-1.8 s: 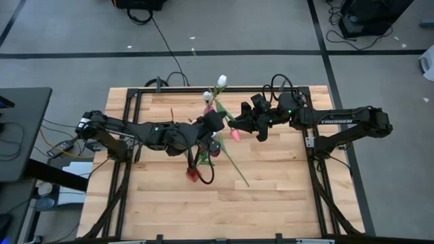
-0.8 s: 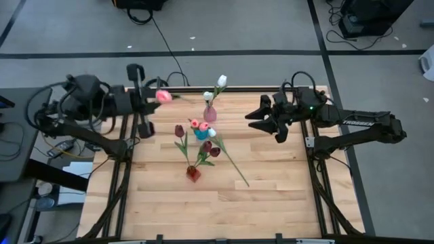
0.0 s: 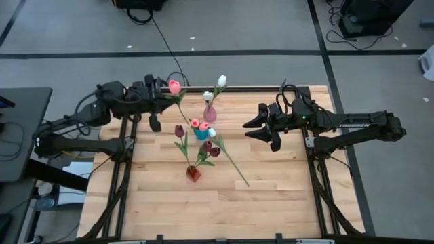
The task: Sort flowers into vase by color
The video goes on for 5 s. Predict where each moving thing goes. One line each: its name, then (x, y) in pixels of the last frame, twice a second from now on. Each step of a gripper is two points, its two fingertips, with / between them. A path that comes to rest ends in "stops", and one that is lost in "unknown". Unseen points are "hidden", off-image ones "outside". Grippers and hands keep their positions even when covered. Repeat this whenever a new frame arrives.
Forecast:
pink tulip with long leaves: (178, 99) (182, 102) (184, 104) (186, 104) (184, 99) (184, 101) (187, 108) (189, 115) (190, 118) (192, 121) (193, 122)
robot's left gripper: (179, 98)/(179, 98) (185, 102)/(185, 103) (187, 106)/(187, 106) (188, 105)/(188, 105) (185, 96)/(185, 96) (187, 98)/(187, 98) (197, 111)/(197, 113) (195, 112)/(195, 121) (188, 110)/(187, 123) (193, 101)/(194, 114) (194, 91)/(194, 105)

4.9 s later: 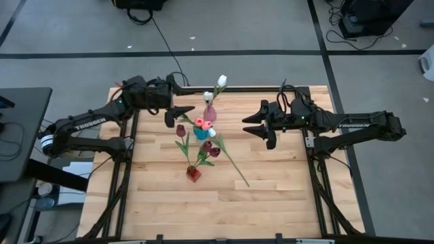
pink tulip with long leaves: (193, 123) (190, 121) (187, 120) (185, 119) (190, 118) (185, 112) stops
white tulip with long stem: (226, 152) (227, 152) (227, 152) (229, 152) (232, 151) (241, 149) (237, 134) (231, 120) (225, 107) (218, 93) (212, 89)
pink tulip: (200, 124) (200, 123) (200, 121) (200, 120) (206, 119) (194, 120) stops
pink tulip: (206, 126) (205, 126) (205, 125) (205, 124) (212, 123) (199, 125) (195, 125) stops
robot's left gripper: (194, 93)/(195, 107) (183, 96)/(184, 109) (169, 107)/(170, 118) (169, 120)/(170, 130) (167, 115)/(167, 127) (167, 130)/(167, 140) (171, 135)/(171, 144) (176, 133)/(178, 141) (175, 127)/(177, 135) stops
robot's right gripper: (243, 129)/(242, 120) (238, 144)/(239, 137) (232, 153)/(235, 146) (226, 155)/(229, 149) (229, 153)/(231, 149) (238, 151)/(239, 150) (240, 139)/(241, 139) (236, 113)/(236, 113) (225, 97)/(225, 97) (213, 93)/(213, 93) (211, 91)/(211, 91)

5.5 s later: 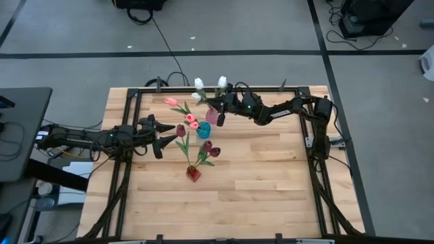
robot's left gripper: (175, 127)/(177, 136) (176, 129)/(177, 137) (176, 129)/(178, 138) (176, 128)/(178, 138) (173, 126)/(176, 135) (169, 127)/(171, 137) (166, 127)/(169, 137) stops
robot's right gripper: (205, 100)/(206, 99) (205, 105)/(206, 102) (207, 106)/(209, 100) (220, 112)/(222, 102) (250, 116)/(253, 106) (265, 117)/(268, 108) (271, 119)/(273, 112) stops

